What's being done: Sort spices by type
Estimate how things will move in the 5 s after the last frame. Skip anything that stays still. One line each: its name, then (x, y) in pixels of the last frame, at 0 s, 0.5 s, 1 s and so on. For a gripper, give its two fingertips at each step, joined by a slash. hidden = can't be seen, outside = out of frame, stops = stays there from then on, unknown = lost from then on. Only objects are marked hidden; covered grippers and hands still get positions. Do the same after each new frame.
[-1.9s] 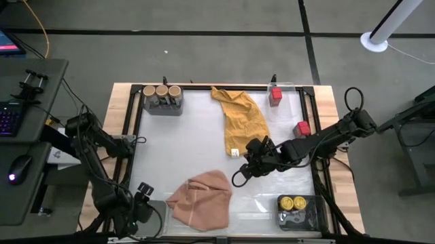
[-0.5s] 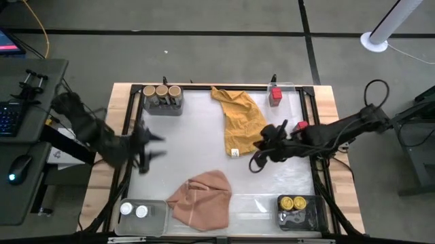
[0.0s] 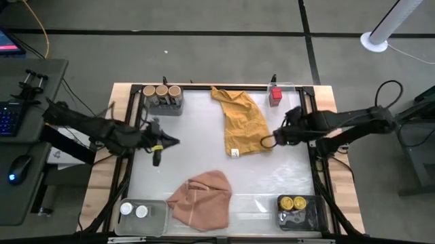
red-capped spice jar: hidden (302, 130) (302, 130) (302, 131) (302, 131) (298, 112) (292, 91) (289, 92) (287, 93) (286, 94) hidden
robot's left gripper: (178, 140)/(179, 140) (189, 138)/(189, 138) (189, 124)/(189, 124) (191, 127)/(191, 127) (191, 128)/(191, 128) (190, 124)/(190, 124) (190, 123)/(190, 123) (190, 123)/(190, 123) (190, 123)/(190, 123) (185, 98)/(185, 98) (182, 119)/(182, 119)
robot's right gripper: (284, 131)/(288, 130) (293, 127)/(306, 123) (298, 130)/(311, 125) (292, 130)/(305, 127) (296, 131)/(305, 129) (290, 113)/(299, 110) (288, 90)/(297, 87) (284, 92)/(293, 90) (283, 93)/(294, 91) (279, 78)/(290, 75) (263, 105)/(264, 105)

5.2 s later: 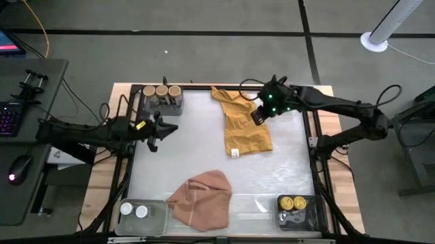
robot's left gripper: (179, 127)/(179, 127) (174, 134)/(174, 134) (174, 134)/(174, 134) (174, 134)/(174, 134) (174, 134)/(174, 134) (174, 134)/(174, 134) (170, 132)/(170, 132) stops
robot's right gripper: (255, 114)/(256, 114) (249, 121)/(249, 121) (267, 139)/(267, 139) (256, 131)/(256, 131) (263, 141)/(263, 141) (265, 143)/(265, 143) (270, 142)/(270, 142) (274, 138)/(274, 138) stops

